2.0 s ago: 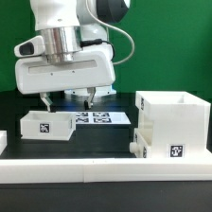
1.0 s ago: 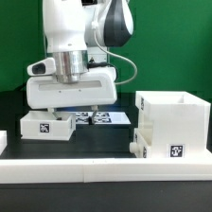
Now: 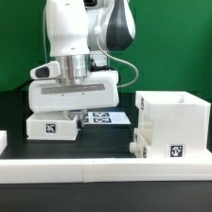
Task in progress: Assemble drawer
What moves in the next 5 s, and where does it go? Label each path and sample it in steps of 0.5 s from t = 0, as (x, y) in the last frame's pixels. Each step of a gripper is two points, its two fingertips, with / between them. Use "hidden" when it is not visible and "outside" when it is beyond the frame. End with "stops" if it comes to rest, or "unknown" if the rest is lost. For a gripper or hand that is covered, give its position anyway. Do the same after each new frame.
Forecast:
small white drawer with knob: (53, 126) (60, 125) (78, 121) (92, 118) (97, 119) (104, 120) (110, 122) (117, 123) (120, 124) (121, 126) (121, 126)
gripper: (75, 129)/(79, 129) (80, 128)/(82, 128) (102, 120)/(104, 120) (111, 117)/(113, 116) (108, 116)/(109, 116) (106, 117)/(106, 117) (103, 118)/(103, 118) (103, 122)/(103, 121) (104, 123)/(104, 122) (107, 126)/(107, 125) (107, 126)/(107, 125)

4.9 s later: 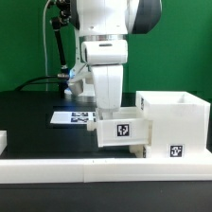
small white drawer with knob: (121, 126) (121, 126) (116, 127) (112, 127) (115, 126) (117, 125) (119, 125) (119, 125) (119, 125) (119, 124) (123, 125)
gripper: (107, 126)/(107, 125) (107, 126)/(107, 125) (99, 126)/(99, 126) (99, 127)/(99, 126) (104, 124)/(104, 123) (103, 123)/(103, 122) (105, 123)/(105, 122) (105, 123)/(105, 122) (102, 124)/(102, 123) (104, 122)/(104, 121) (107, 122)/(107, 121)

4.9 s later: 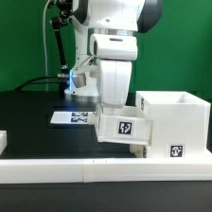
small white drawer with knob: (122, 125) (124, 125) (126, 126) (133, 126) (133, 126) (133, 126) (132, 127) (132, 127) (132, 127) (133, 127) (149, 126)
gripper: (106, 122)/(106, 121) (109, 123)/(108, 122) (110, 124)/(110, 124) (118, 124)/(117, 124) (117, 125)/(117, 124) (119, 127)/(115, 119) (115, 114)/(110, 106) (98, 114)/(93, 105) (85, 118)/(80, 109) (100, 127)/(95, 116) (123, 129)/(117, 117)

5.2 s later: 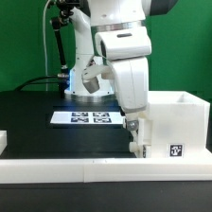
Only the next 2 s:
gripper: (131, 128)/(125, 117) (134, 129)/(128, 117) (133, 128)/(126, 115) (138, 127)/(127, 116) (126, 130)/(118, 119)

